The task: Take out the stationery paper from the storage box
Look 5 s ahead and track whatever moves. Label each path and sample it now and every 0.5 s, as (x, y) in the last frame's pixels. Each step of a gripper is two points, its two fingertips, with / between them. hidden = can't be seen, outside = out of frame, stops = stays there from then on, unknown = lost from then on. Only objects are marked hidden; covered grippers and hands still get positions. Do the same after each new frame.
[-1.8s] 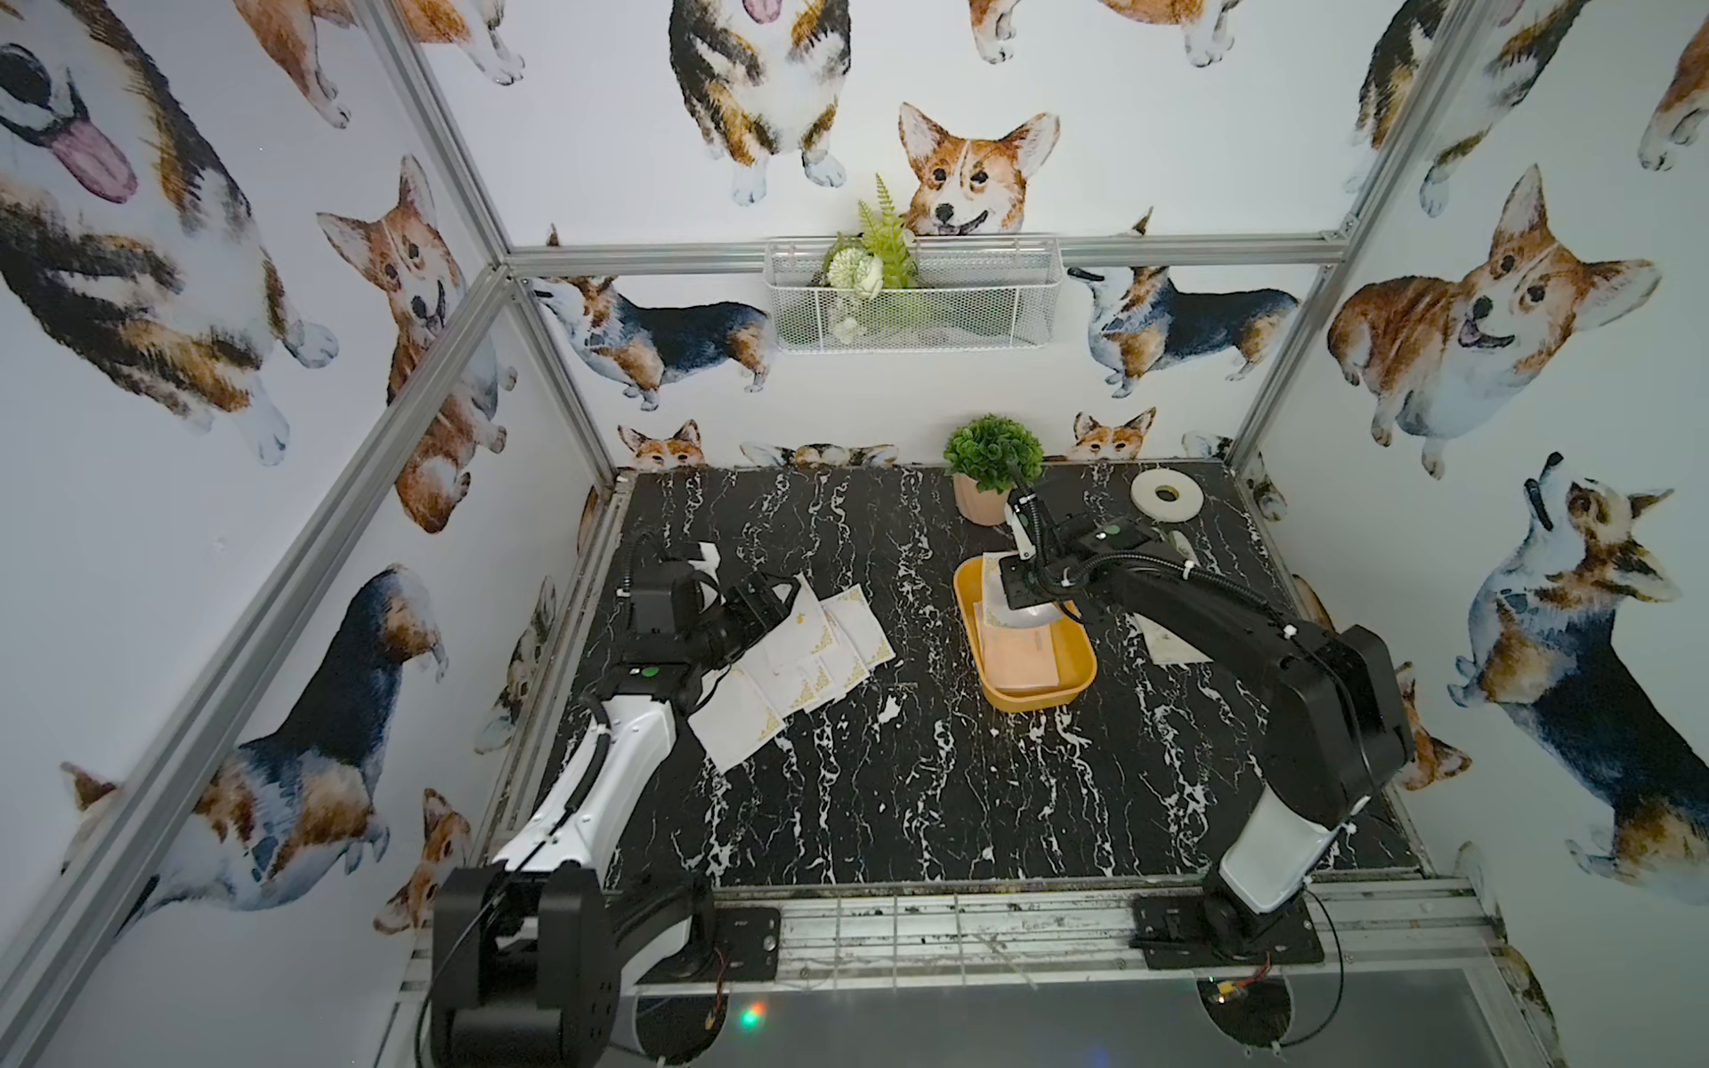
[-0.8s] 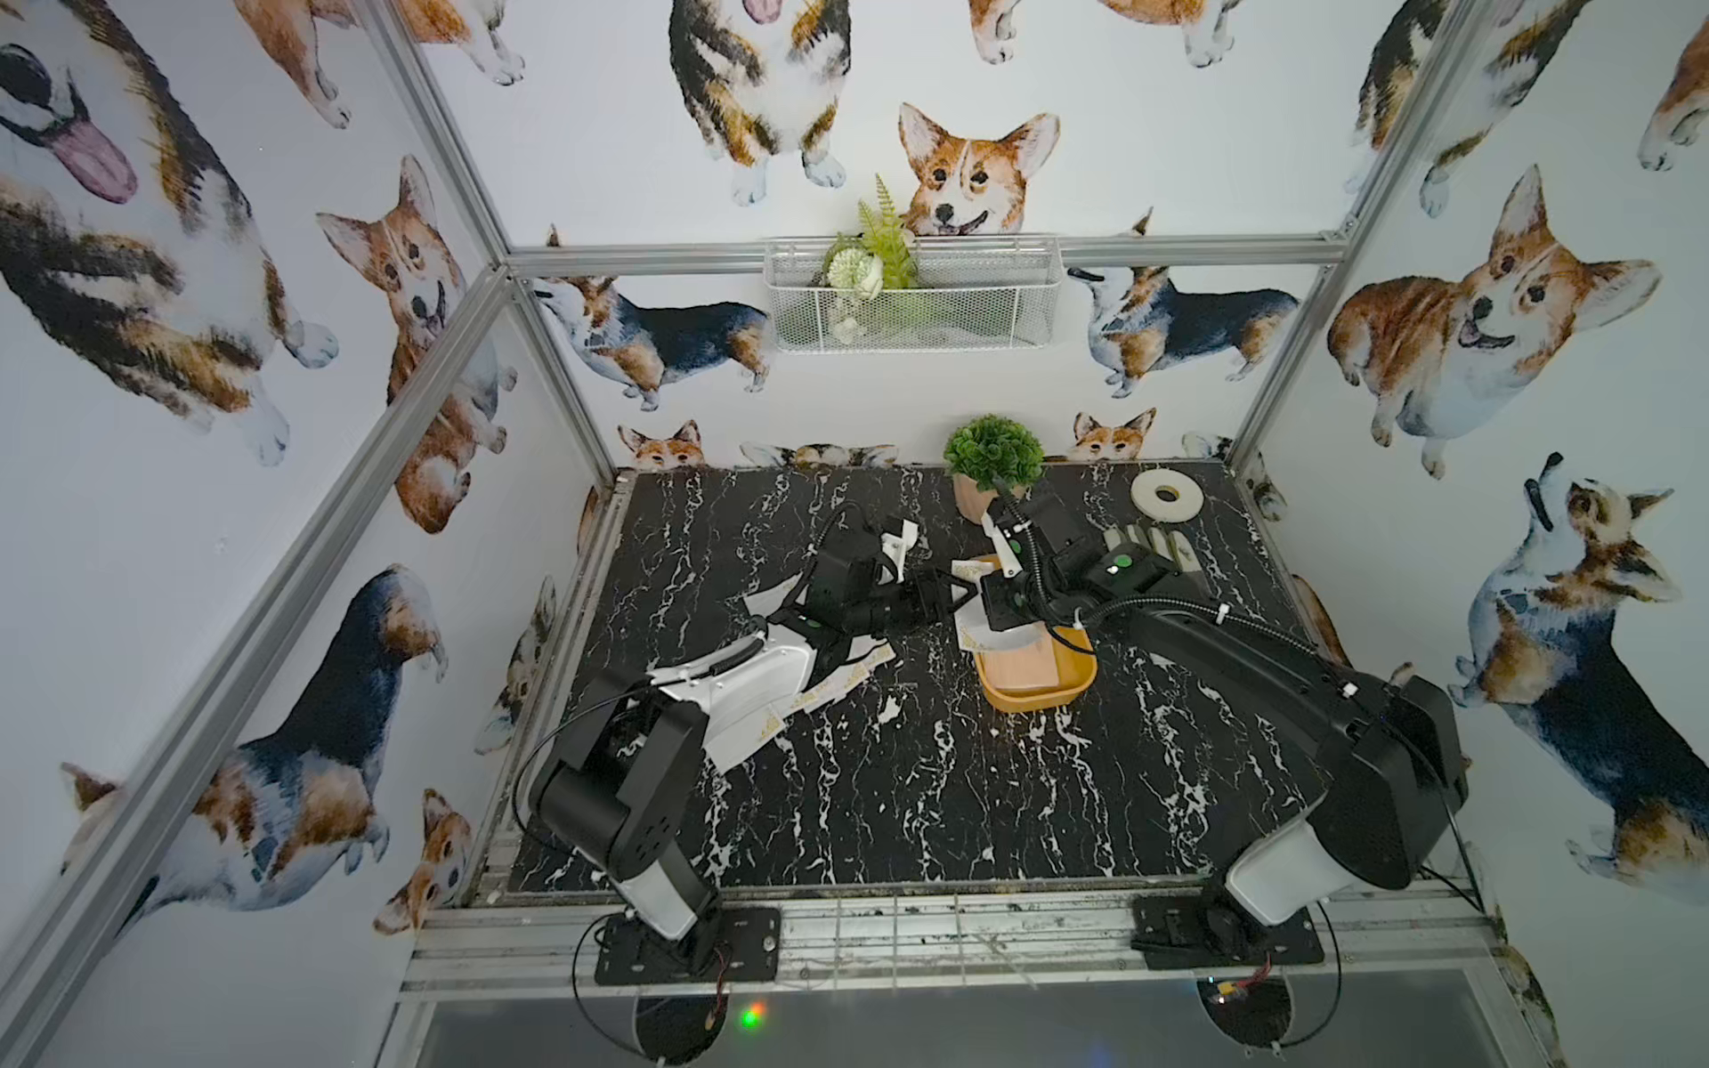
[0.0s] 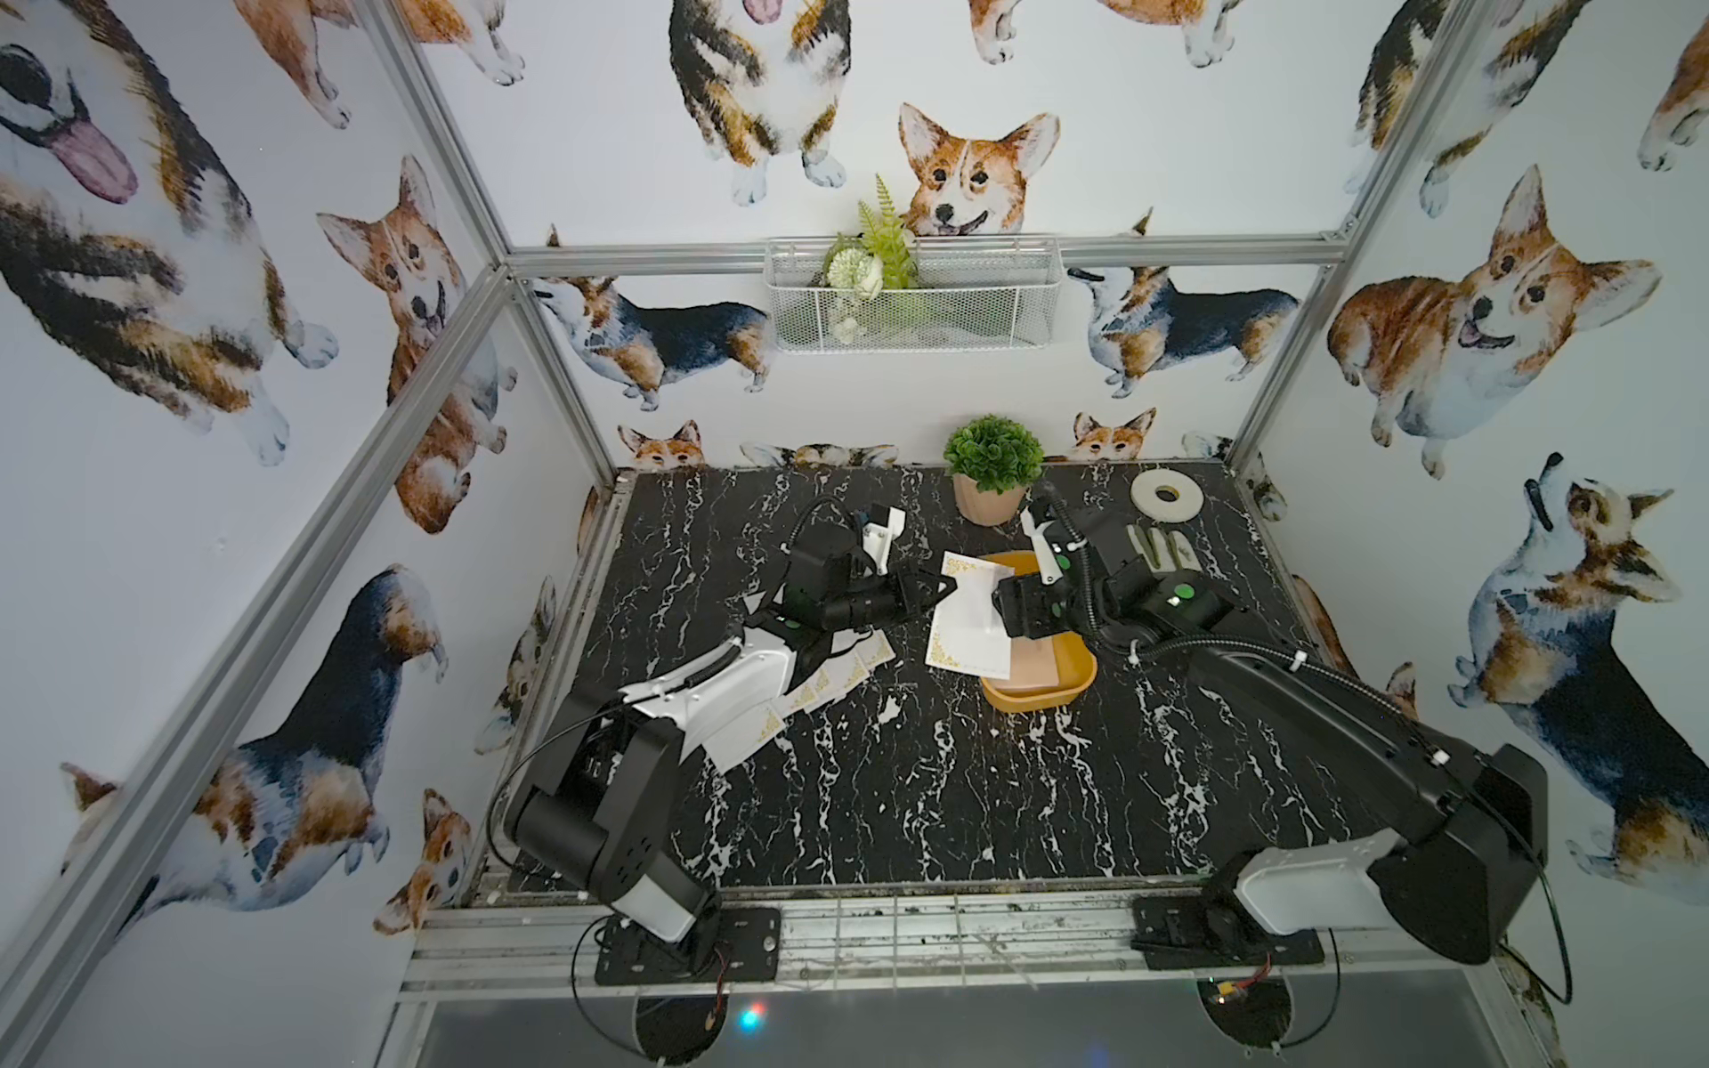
white gold-trimmed paper: (972, 614) (969, 614) (972, 609) (971, 611) (966, 611) (964, 609) (963, 609) (958, 609) (943, 612) (863, 633) (783, 655)
robot's left gripper: (950, 585)/(950, 585) (951, 579)/(951, 579) (952, 576)/(952, 575) (950, 577)/(950, 576) (943, 576)/(943, 575) (941, 574)/(941, 574) (939, 573)/(939, 573) (933, 574)/(933, 574) (930, 575)/(930, 575) (896, 573)/(896, 573) (778, 620)/(778, 620)
robot's right gripper: (997, 594)/(1050, 584) (1000, 593)/(1021, 597) (982, 606)/(995, 610) (987, 607)/(987, 607) (995, 601)/(997, 602) (980, 590)/(997, 593) (975, 586)/(980, 587) (977, 574)/(983, 576) (980, 563)/(980, 563) (989, 562)/(1002, 564) (993, 587)/(1025, 591)

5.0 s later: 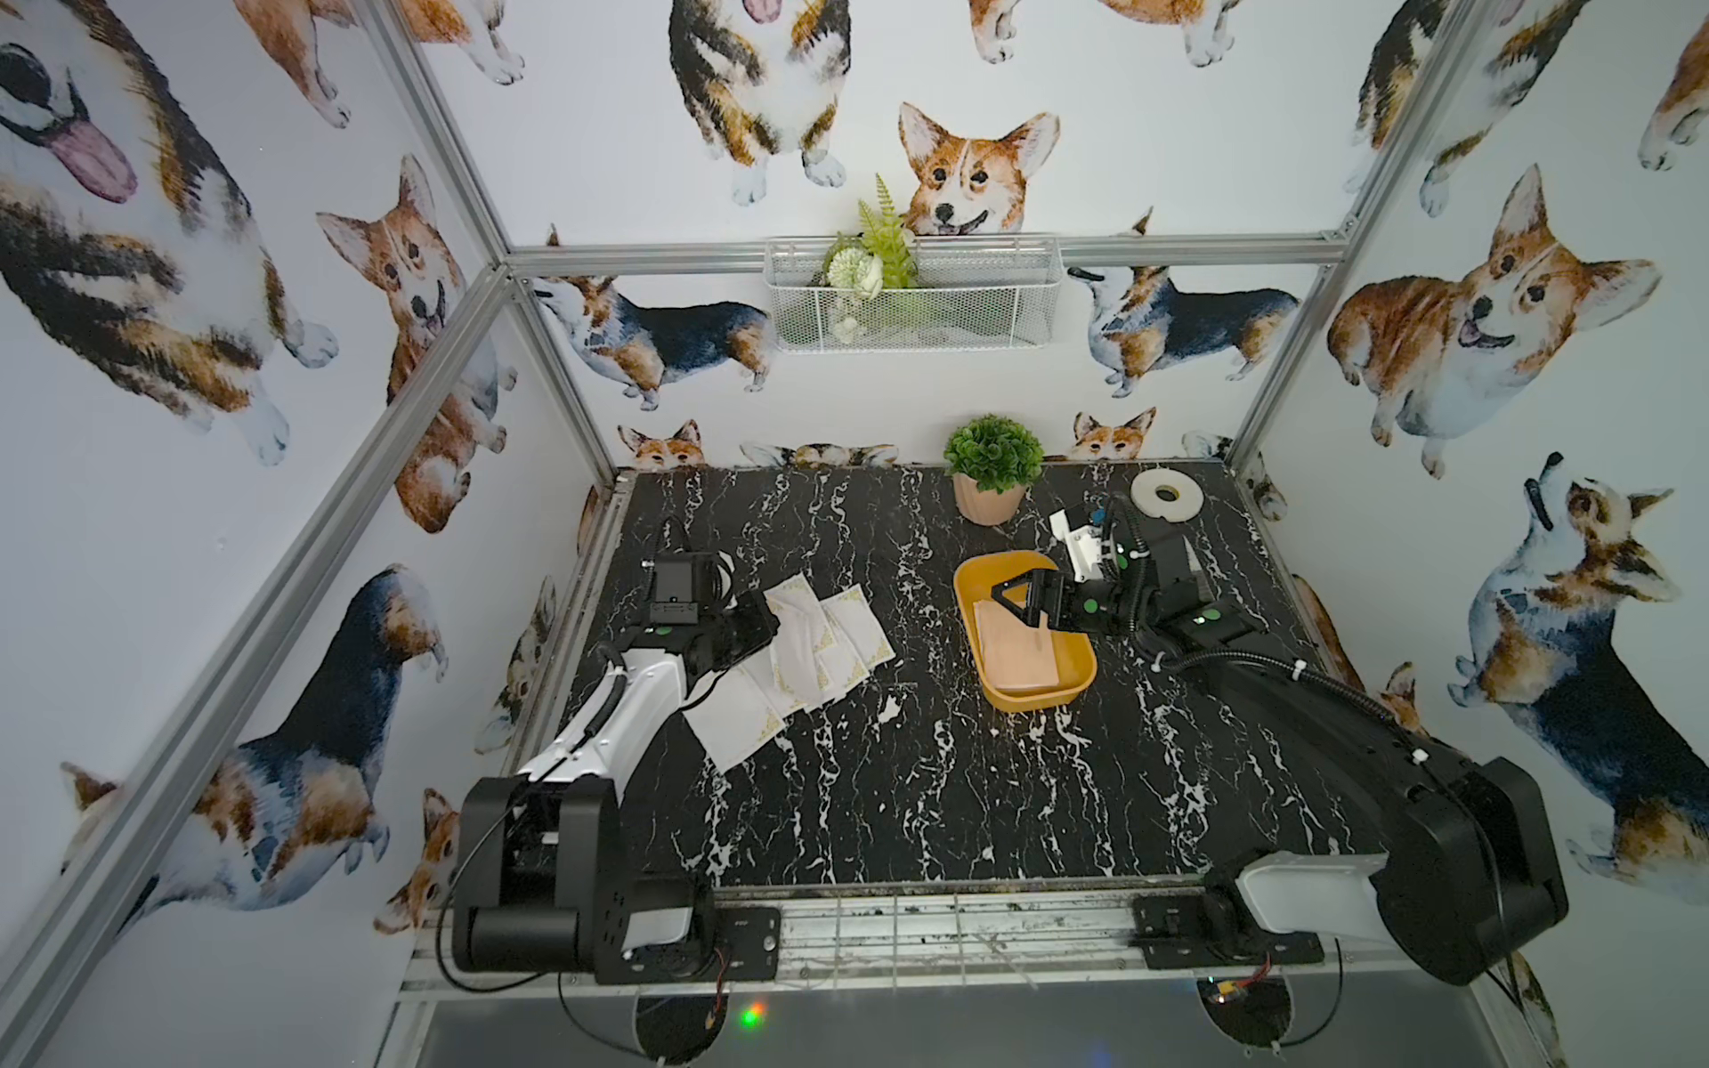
robot's left gripper: (775, 621)/(776, 621) (728, 652)/(757, 636) (652, 677)/(714, 638) stops
robot's right gripper: (994, 590)/(1027, 593) (1016, 633)/(1058, 633) (1000, 627)/(1044, 619) (1000, 627)/(1050, 612) (999, 631)/(1040, 619) (1004, 629)/(1034, 621) (1006, 632)/(1052, 618) (1006, 634)/(1049, 624) (1004, 632)/(1048, 624) (995, 639)/(1045, 625) (1001, 626)/(1049, 615)

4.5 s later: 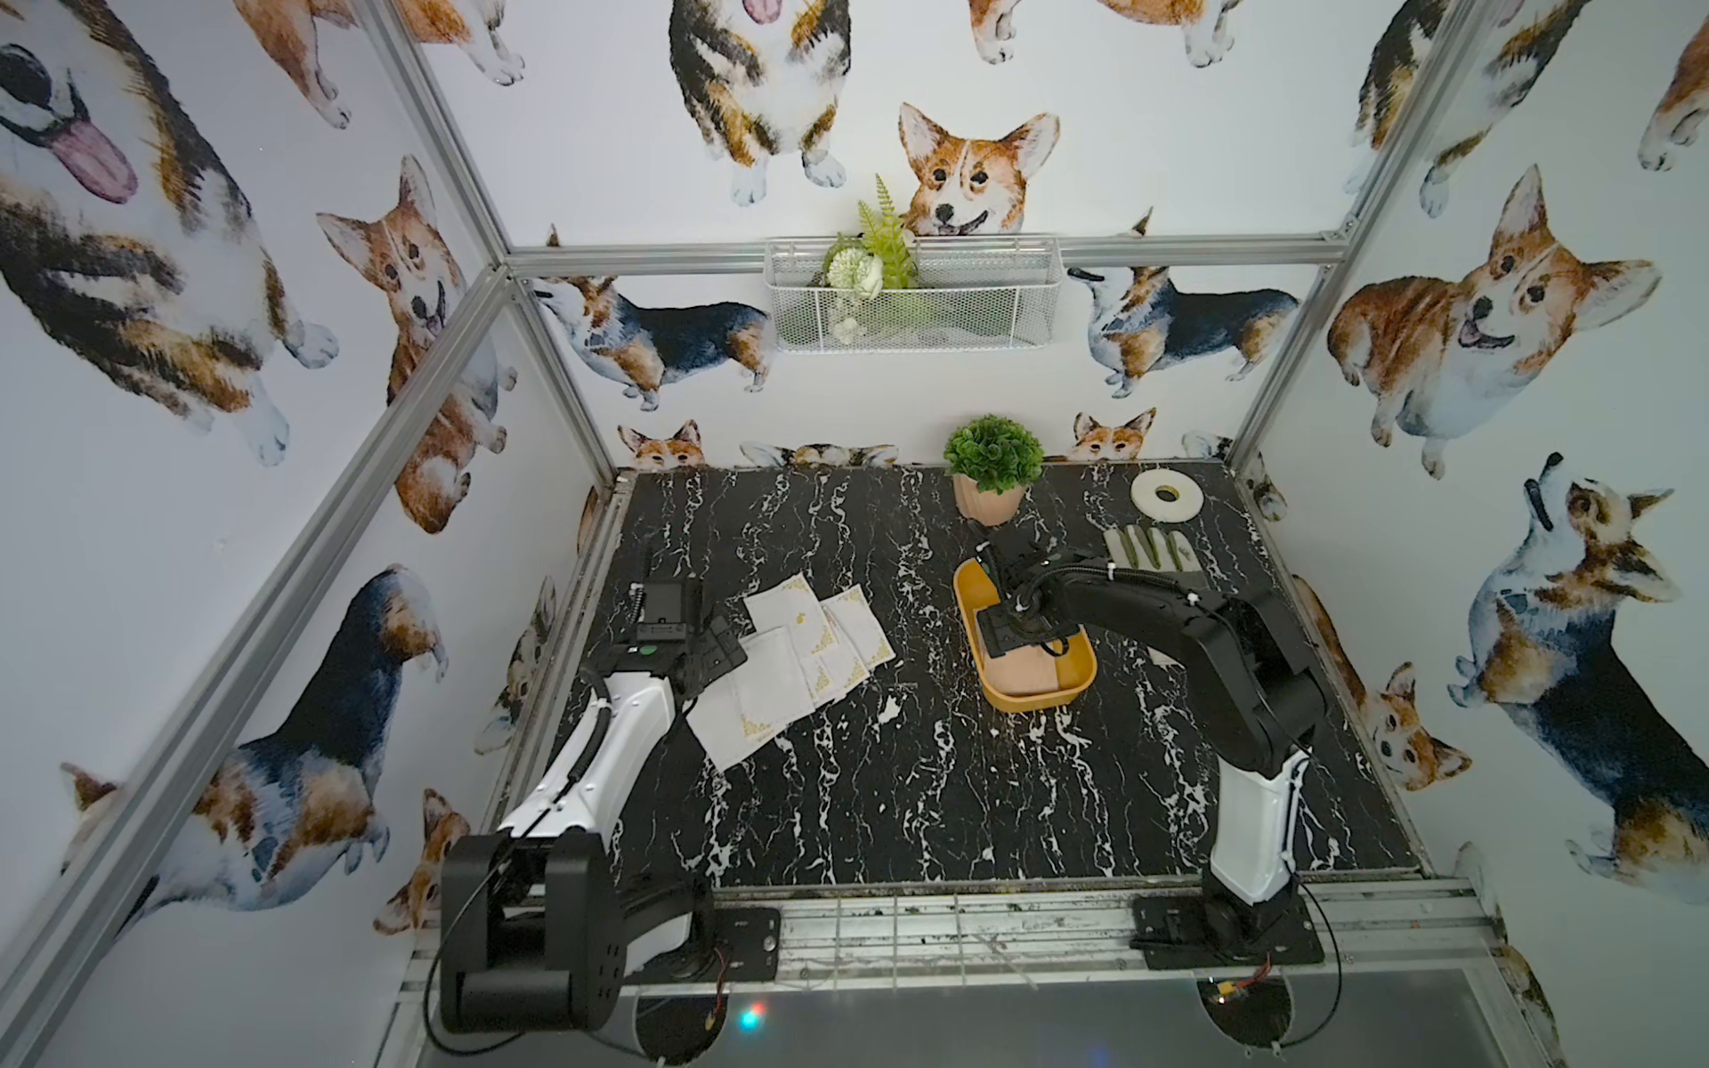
robot's right gripper: (995, 639)/(1045, 625) (1001, 626)/(1049, 615) (1002, 621)/(1049, 608) (1002, 636)/(1048, 625) (1006, 633)/(1031, 627) (1012, 622)/(1041, 615) (995, 638)/(1041, 626) (1000, 644)/(1037, 640) (1018, 634)/(1031, 633) (1021, 633)/(1022, 633) (1025, 607)/(1036, 606)

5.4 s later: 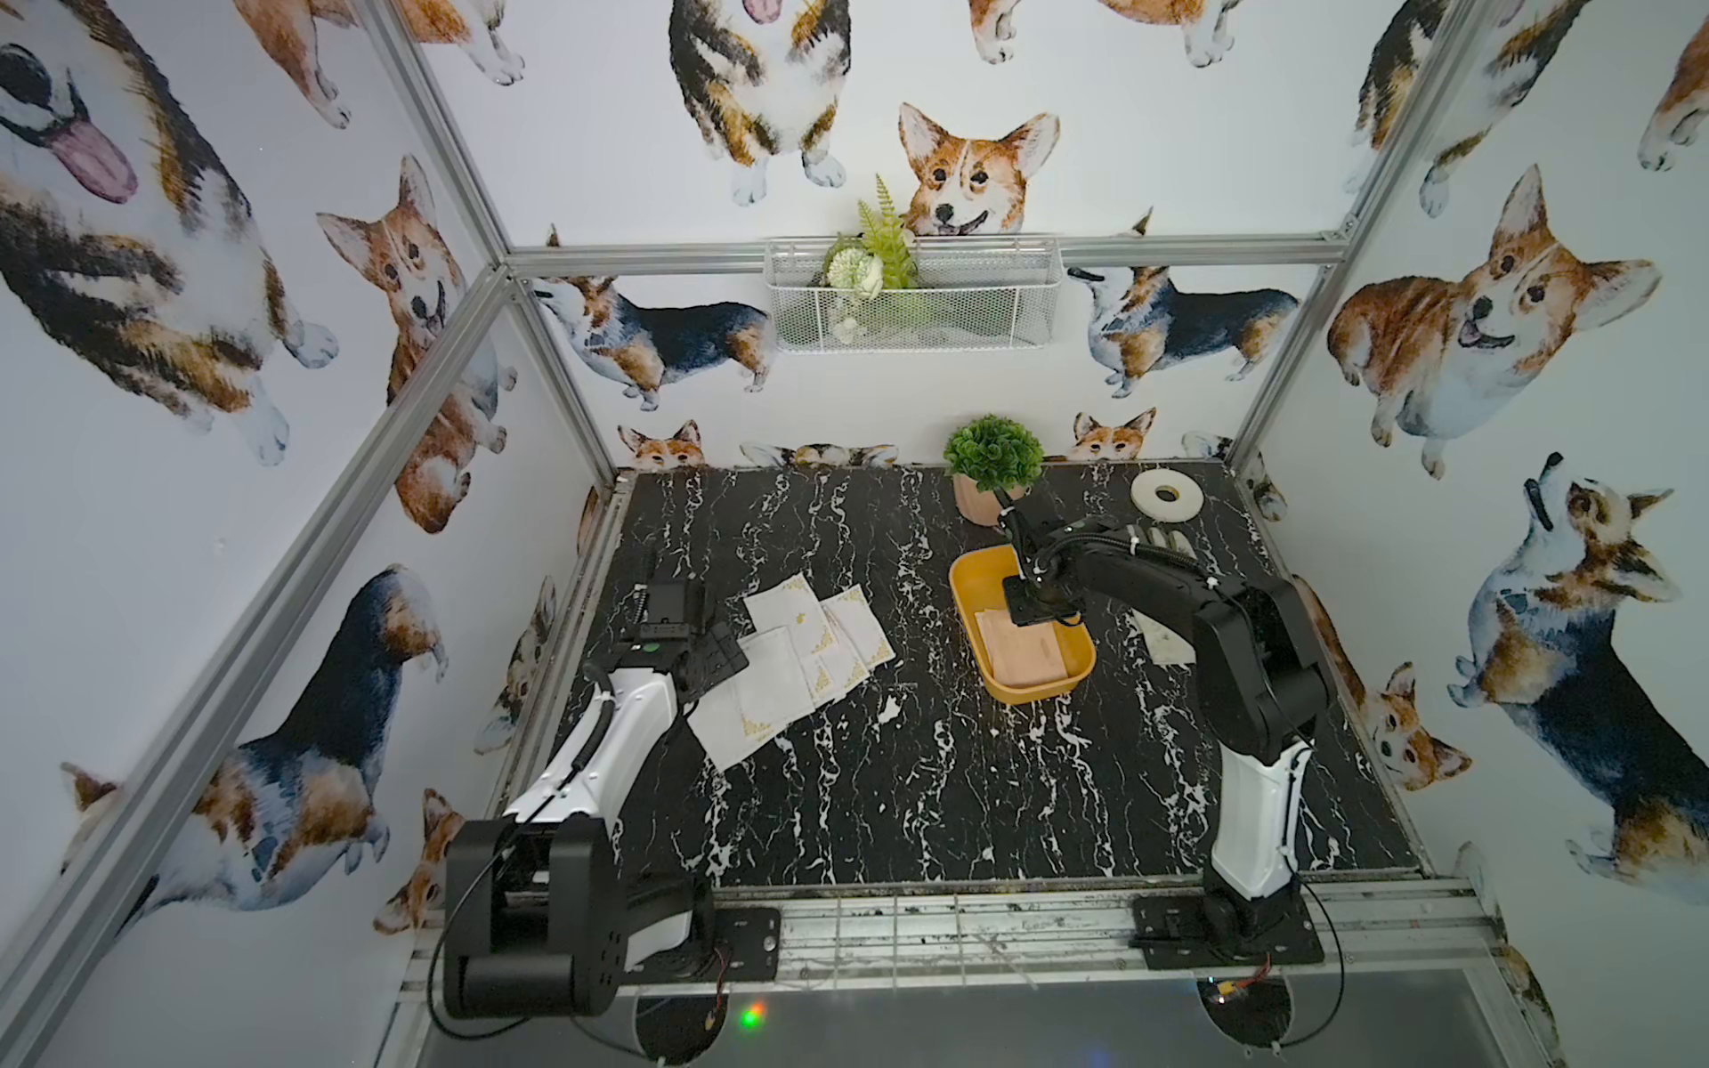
peach paper sheet: (1020, 643) (1020, 643) (1020, 643) (1020, 643) (1020, 643) (1020, 643) (1020, 643) (1020, 643) (1020, 643) (1014, 625) (985, 613)
robot's left gripper: (658, 691)/(721, 654) (659, 692)/(721, 655) (659, 692)/(721, 656) (659, 692)/(721, 656) (659, 692)/(721, 656) (659, 692)/(721, 656) (659, 692)/(722, 657) (659, 692)/(722, 657) (659, 692)/(722, 657) (686, 665)/(744, 629) (791, 593)/(824, 582)
robot's right gripper: (1020, 612)/(1044, 608) (1025, 614)/(1050, 609) (1026, 608)/(1050, 603) (1018, 606)/(1041, 601) (1020, 613)/(1043, 608) (1022, 601)/(1045, 596) (1025, 606)/(1048, 600) (1027, 616)/(1048, 609) (1035, 615)/(1037, 614) (1032, 562)/(1033, 562) (1021, 556)/(1023, 556)

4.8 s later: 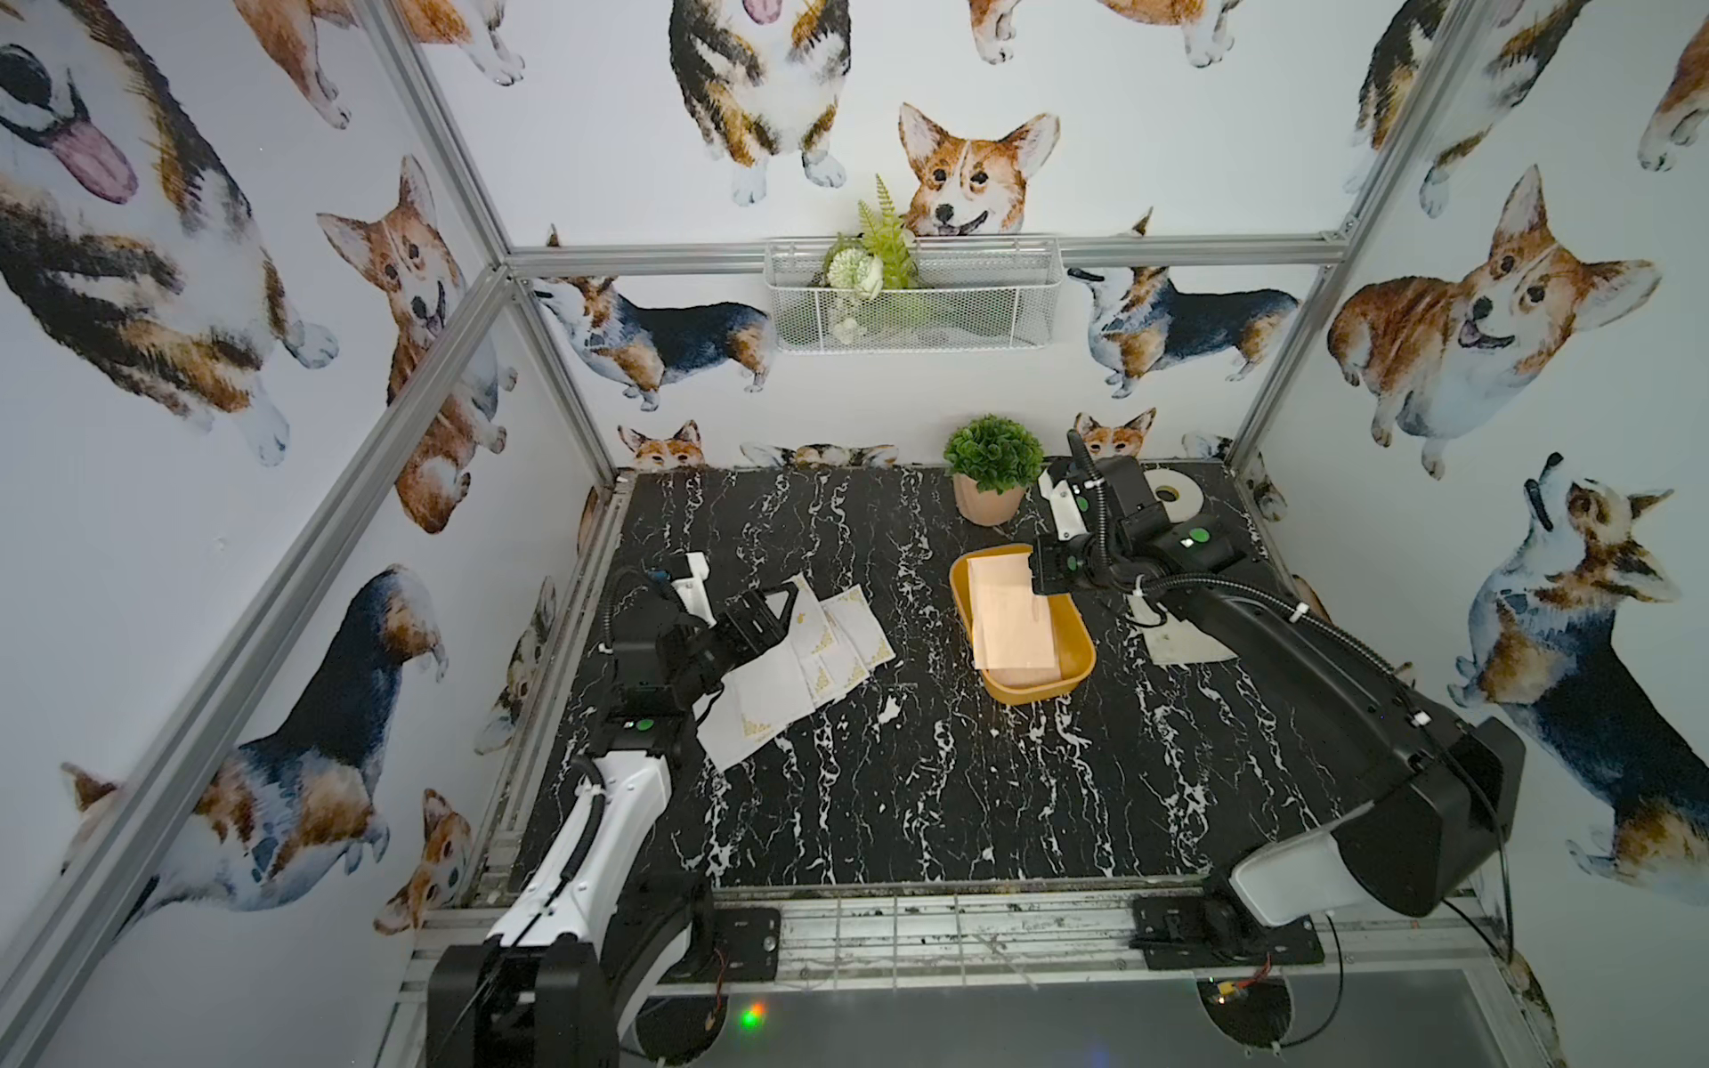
peach paper sheet: (1009, 611) (953, 611) (937, 610) (935, 617) (881, 614) (790, 621) (785, 642) (782, 659) (778, 673) stops
robot's left gripper: (755, 609)/(795, 587) (873, 591)/(901, 597) (926, 602)/(935, 606) (928, 608)/(928, 608) (890, 597)/(890, 597) (782, 616)/(783, 616) (770, 652)/(770, 652) (759, 658)/(774, 647) (719, 655)/(759, 626) (698, 644)/(745, 614) (754, 631)/(791, 607)
robot's right gripper: (1032, 558)/(1033, 558) (984, 558)/(984, 558) (969, 555)/(970, 555) (975, 559)/(976, 559) (991, 554)/(1009, 560) (998, 591)/(1027, 598) (1022, 645)/(1059, 646) (1032, 646)/(1063, 642) (1044, 636)/(1055, 634) (1052, 611)/(1053, 611) (1055, 585)/(1056, 584)

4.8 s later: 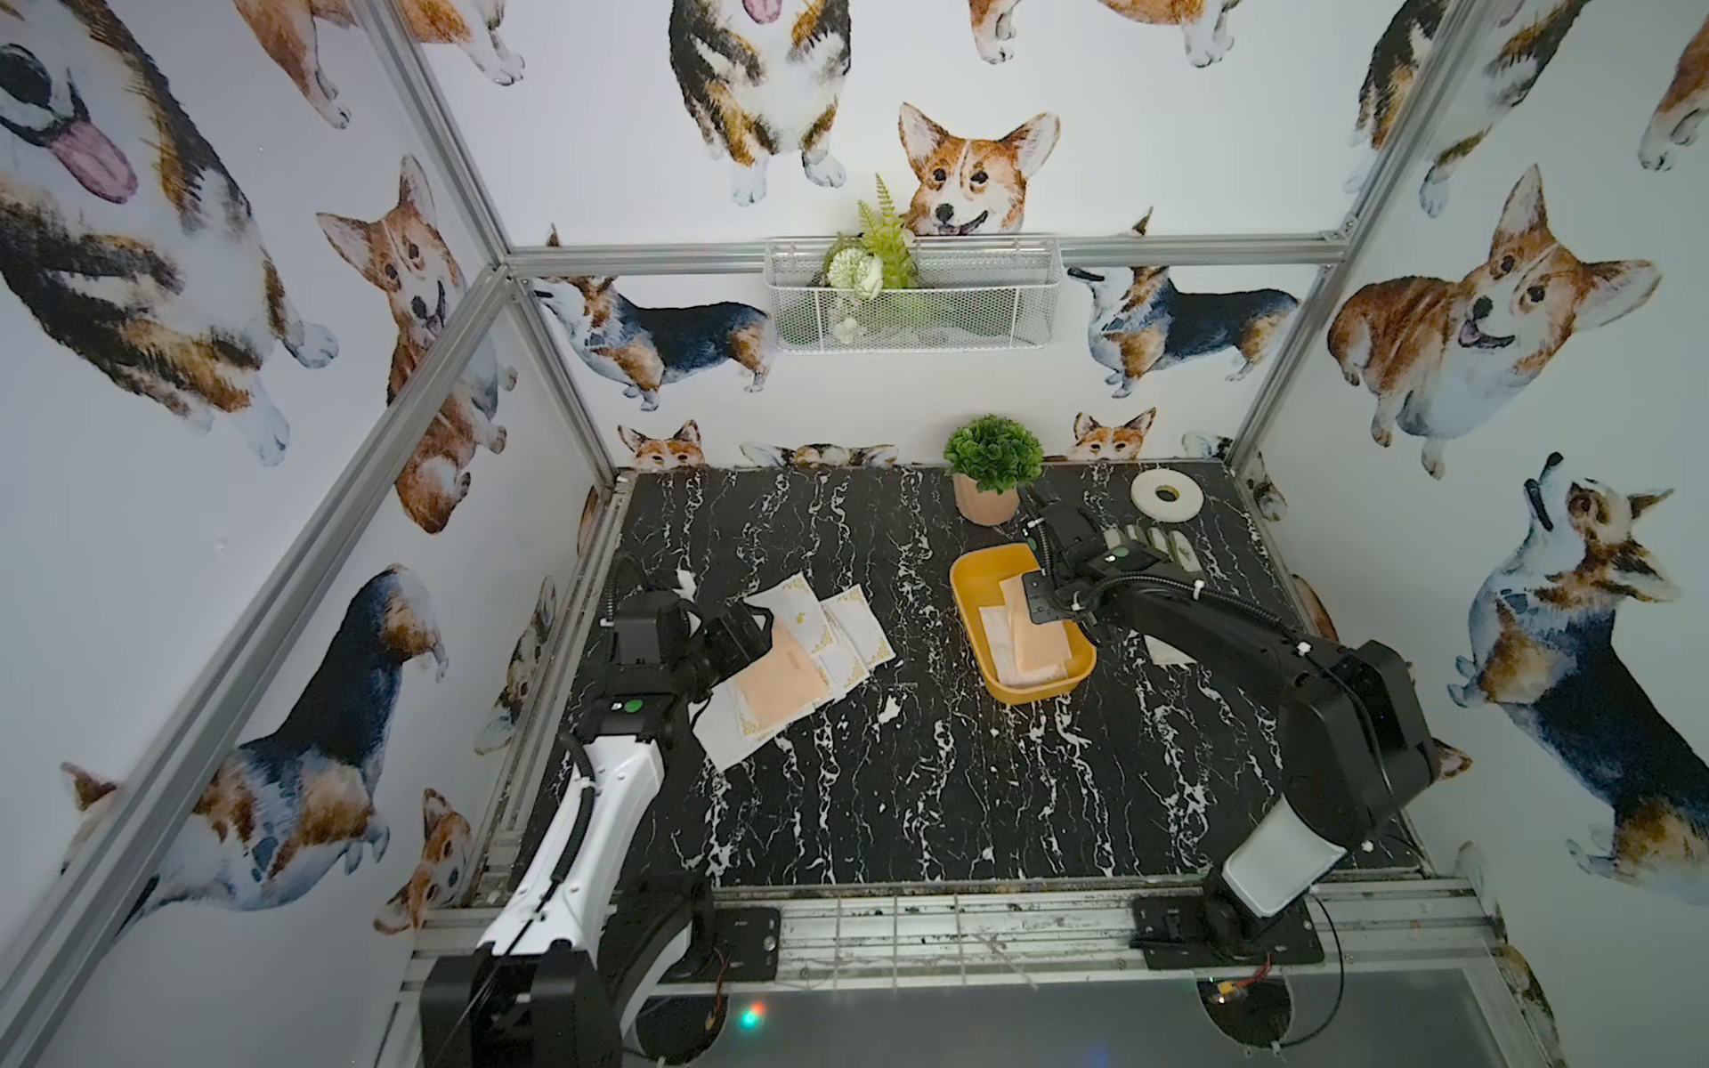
peach paper sheet: (1033, 622) (1036, 598) (1001, 590) (970, 596) (962, 595) (945, 582) (885, 607) (824, 631) (790, 649) (812, 689) (812, 689)
robot's left gripper: (726, 641)/(770, 614) (786, 612)/(812, 592) (868, 601)/(890, 592) (939, 596)/(953, 590) (952, 578)/(952, 578) (928, 562)/(928, 562) (774, 607)/(774, 607) (764, 637)/(764, 637) (783, 633)/(785, 632) (739, 648)/(781, 629) (739, 649)/(782, 630)
robot's right gripper: (1052, 591)/(1054, 591) (1057, 572)/(1059, 572) (1029, 564)/(1030, 564) (998, 566)/(999, 566) (996, 570)/(998, 570) (993, 570)/(1025, 570) (1000, 581)/(1039, 578) (1009, 609)/(1045, 604) (1015, 615)/(1059, 608) (1009, 614)/(1040, 612) (1031, 611)/(1037, 610)

